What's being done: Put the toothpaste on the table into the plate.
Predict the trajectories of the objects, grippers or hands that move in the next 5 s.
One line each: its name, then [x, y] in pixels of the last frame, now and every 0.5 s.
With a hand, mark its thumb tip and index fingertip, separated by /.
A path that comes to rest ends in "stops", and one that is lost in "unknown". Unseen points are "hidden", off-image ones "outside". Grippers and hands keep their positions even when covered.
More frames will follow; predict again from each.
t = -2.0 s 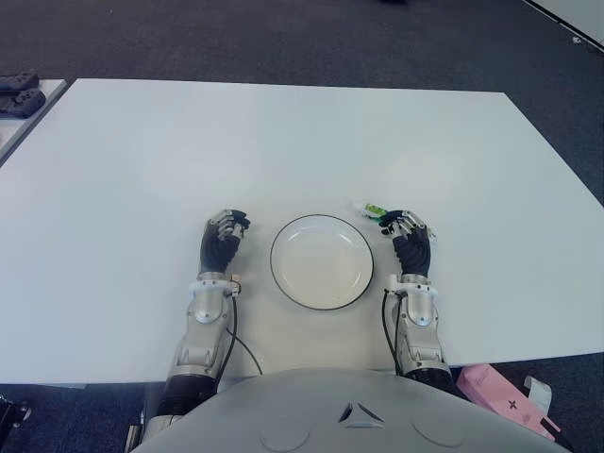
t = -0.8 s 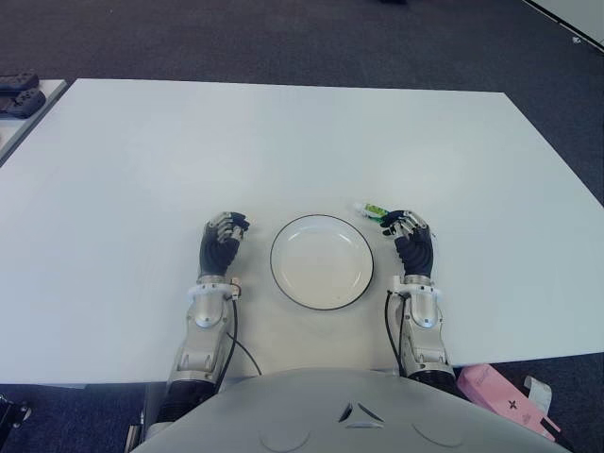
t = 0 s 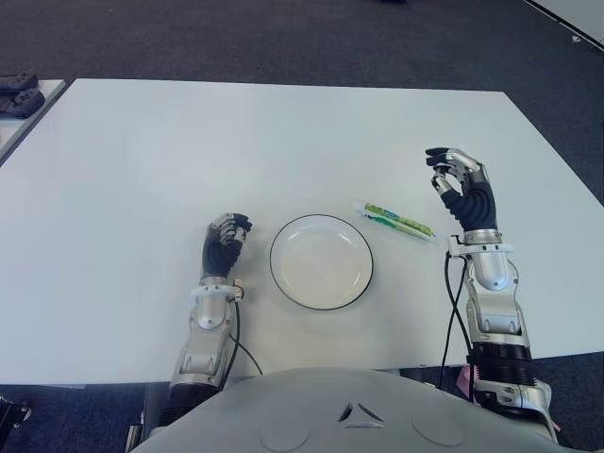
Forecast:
green toothpaste tube: [396, 221] [396, 221] [396, 221] [396, 221] [396, 221] [396, 221] [400, 225] [404, 236] [404, 242] [403, 243] [408, 243]
left robot hand: [242, 228]/[250, 226] [243, 229]/[251, 226] [243, 229]/[251, 226] [243, 231]/[251, 228] [242, 232]/[250, 229] [241, 233]/[249, 230] [241, 233]/[248, 230] [239, 235]/[246, 231] [239, 238]/[247, 235] [238, 245]/[247, 242] [235, 249]/[244, 245]
right robot hand: [437, 172]/[428, 161] [420, 150]/[426, 120] [410, 144]/[410, 121] [393, 170]/[386, 151] [388, 198]/[379, 182] [388, 221]/[377, 204] [395, 231]/[381, 210] [395, 252]/[382, 233] [389, 255]/[379, 232] [371, 229]/[370, 205] [375, 221]/[376, 198]

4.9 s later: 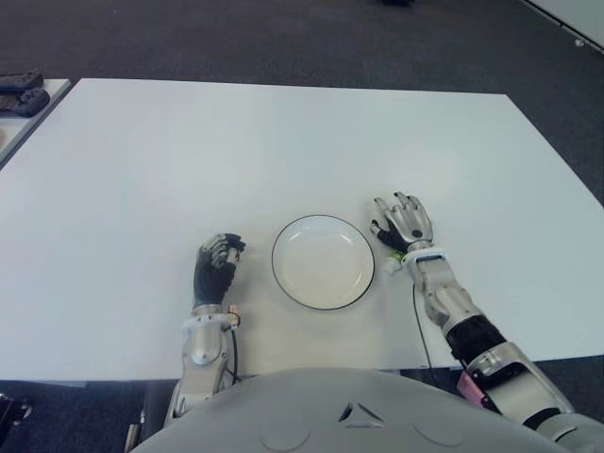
green toothpaste tube: [407, 243] [413, 244] [419, 246] stops
right robot hand: [374, 222]/[376, 199] [378, 220]/[380, 195] [382, 219]/[383, 191] [393, 211]/[398, 181] [401, 195]/[411, 162] [406, 178]/[419, 142] [413, 164]/[428, 122] [415, 183]/[413, 147] [416, 201]/[402, 170] [414, 219]/[399, 191] [412, 241]/[395, 213]

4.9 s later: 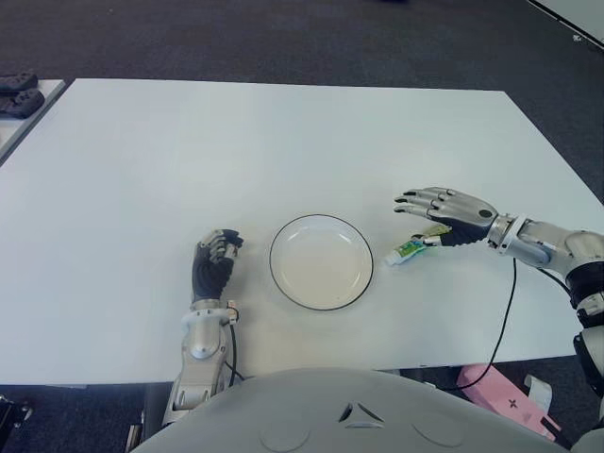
green toothpaste tube: [420, 244] [420, 244] [419, 244] [419, 248] [419, 252] [420, 245] [420, 241] [420, 240] [420, 240] [423, 233] [423, 227]
left robot hand: [232, 245]/[242, 242] [232, 247]/[241, 243] [231, 248]/[241, 245] [230, 250]/[240, 247] [229, 252]/[239, 249] [229, 256]/[239, 253] [227, 259]/[237, 255] stops
right robot hand: [412, 238]/[394, 210] [415, 253]/[396, 226] [418, 266]/[396, 241] [421, 273]/[398, 247] [424, 280]/[399, 254] [415, 270]/[394, 242] [406, 254]/[392, 226] [403, 247]/[392, 220] [403, 246]/[392, 220] [405, 239]/[394, 218] [406, 230]/[397, 216]

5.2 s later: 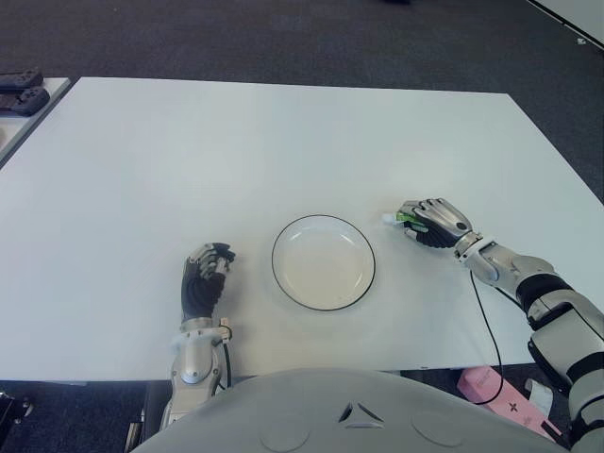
green toothpaste tube: [422, 226] [423, 228] [421, 221] [405, 212] [389, 198] [370, 212] [342, 239] [333, 250] [334, 253] stops
right robot hand: [405, 227]/[397, 215] [407, 230]/[401, 216] [404, 222]/[402, 205] [388, 212]/[391, 192] [372, 197]/[384, 175] [354, 213]/[358, 188] [328, 246]/[320, 222] [319, 264]/[307, 240] [316, 278]/[300, 242] [313, 292]/[292, 244] [313, 296]/[291, 241]

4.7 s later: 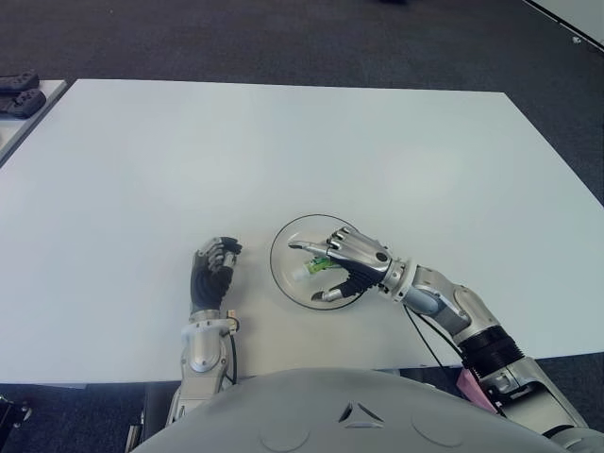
green toothpaste tube: [334, 259] [336, 256] [338, 253] [341, 250] [345, 249] [343, 255] [335, 264] stops
right robot hand: [312, 297]/[289, 244] [314, 295]/[292, 239] [316, 292]/[295, 234] [317, 289]/[297, 229] [318, 286]/[300, 224] [315, 283]/[299, 222] [308, 280]/[291, 221] [305, 280]/[287, 220] [305, 283]/[285, 220] [305, 281]/[286, 215] [311, 268]/[300, 200]

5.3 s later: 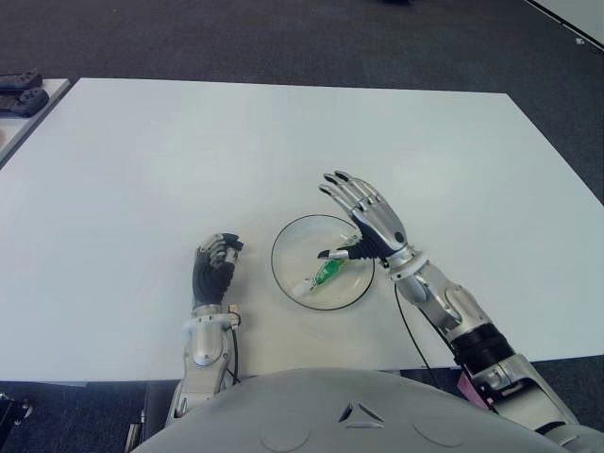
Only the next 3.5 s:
right robot hand: [318, 256]/[319, 187] [343, 241]/[350, 190] [368, 227]/[381, 193] [394, 212]/[412, 196] [398, 222]/[404, 209] [399, 227]/[398, 216] [398, 231]/[395, 220] [396, 234]/[392, 223]

